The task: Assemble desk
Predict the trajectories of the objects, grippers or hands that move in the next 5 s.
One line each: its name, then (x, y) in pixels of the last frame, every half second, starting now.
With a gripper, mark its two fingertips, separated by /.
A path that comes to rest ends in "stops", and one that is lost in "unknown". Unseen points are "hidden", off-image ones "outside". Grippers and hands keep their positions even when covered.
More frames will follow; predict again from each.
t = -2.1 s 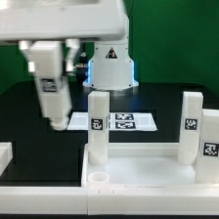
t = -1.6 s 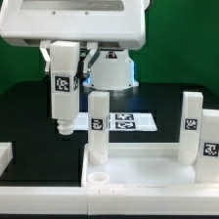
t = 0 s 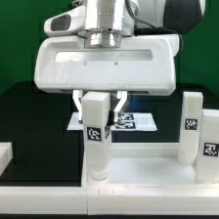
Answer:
white desk leg with tags: (97, 134) (98, 143) (98, 145) (98, 144) (98, 144) (98, 144) (100, 145) (100, 145) stops
gripper: (88, 122)/(108, 123) (89, 130)/(108, 131) (87, 131)/(111, 132) (82, 114)/(128, 113) (73, 123)/(116, 123) (84, 123)/(102, 124) (93, 122)/(101, 127) (95, 122)/(96, 128) (84, 118)/(111, 125) (77, 122)/(122, 125) (85, 127)/(121, 127)

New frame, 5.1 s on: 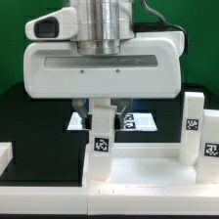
white desk leg with tags: (102, 145) (100, 146) (98, 147) stops
gripper: (91, 127)/(114, 127) (88, 126)/(100, 131) (93, 126)/(96, 131) (93, 123)/(98, 132) (86, 124)/(119, 130) (78, 128)/(118, 129) (90, 127)/(102, 131) (92, 127)/(95, 132) (99, 127)/(95, 134) (90, 126)/(113, 134) (77, 129)/(122, 130)

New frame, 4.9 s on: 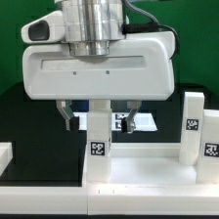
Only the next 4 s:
gripper: (77, 128)/(120, 130) (87, 129)/(108, 130) (93, 127)/(101, 132) (102, 128)/(95, 133) (101, 127)/(102, 135) (91, 127)/(113, 135) (90, 129)/(128, 133) (105, 128)/(114, 134) (113, 132)/(109, 139)

